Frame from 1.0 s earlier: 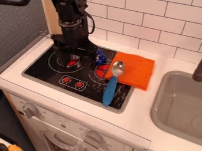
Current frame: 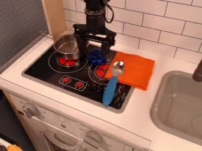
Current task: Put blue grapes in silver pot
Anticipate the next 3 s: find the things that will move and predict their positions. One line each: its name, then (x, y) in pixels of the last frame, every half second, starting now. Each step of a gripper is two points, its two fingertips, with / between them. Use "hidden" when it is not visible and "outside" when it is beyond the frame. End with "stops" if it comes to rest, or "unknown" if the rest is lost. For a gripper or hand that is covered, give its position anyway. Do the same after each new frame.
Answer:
blue toy grapes: (97, 57) (97, 57) (98, 57) (94, 51) (76, 30) (68, 35) (69, 42)
black robot gripper: (81, 52)/(104, 57) (85, 56)/(106, 61) (90, 58)/(106, 61) (85, 52)/(102, 55) (66, 32)/(84, 35) (59, 37)/(75, 39) (60, 42)/(77, 45)

